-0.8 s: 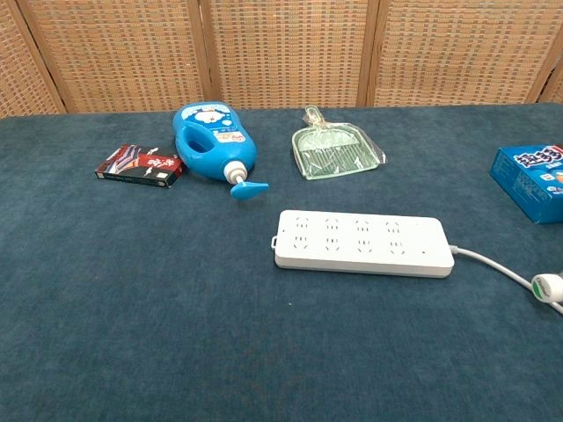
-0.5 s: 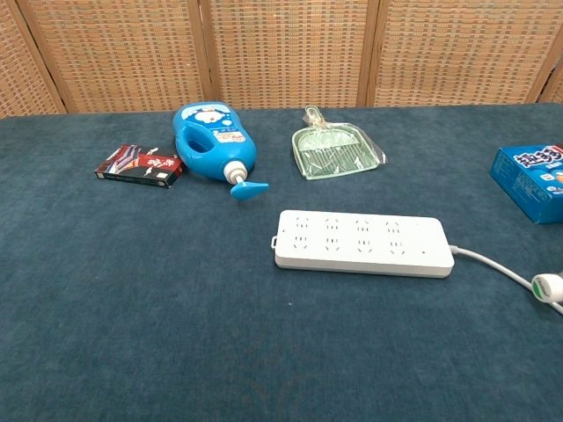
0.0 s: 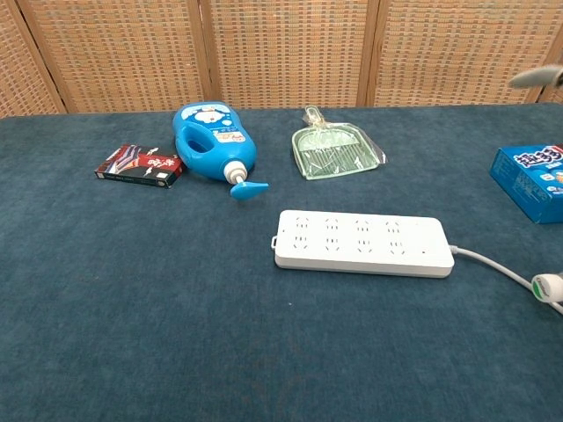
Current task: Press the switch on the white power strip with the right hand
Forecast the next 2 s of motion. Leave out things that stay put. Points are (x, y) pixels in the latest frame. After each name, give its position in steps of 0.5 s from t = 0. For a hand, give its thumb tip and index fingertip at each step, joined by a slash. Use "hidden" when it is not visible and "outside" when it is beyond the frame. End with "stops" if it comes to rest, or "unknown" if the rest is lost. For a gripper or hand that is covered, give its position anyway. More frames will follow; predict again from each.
silver and black robot hand: (510, 84)/(561, 40) (469, 210)/(443, 194) (457, 239)/(418, 231) (454, 245)/(416, 237) (453, 248)/(416, 239)

